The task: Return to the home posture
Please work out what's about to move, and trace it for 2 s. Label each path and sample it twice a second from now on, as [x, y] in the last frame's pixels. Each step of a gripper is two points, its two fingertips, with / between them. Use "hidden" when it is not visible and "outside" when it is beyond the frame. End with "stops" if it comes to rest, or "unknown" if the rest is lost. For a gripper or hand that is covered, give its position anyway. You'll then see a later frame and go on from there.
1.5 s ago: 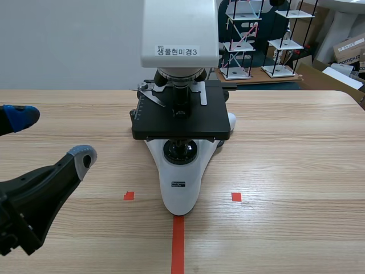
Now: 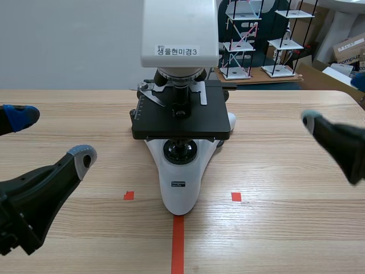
right gripper: [307, 116]/[354, 82] [334, 170]/[364, 134] [325, 156]/[364, 122] stops

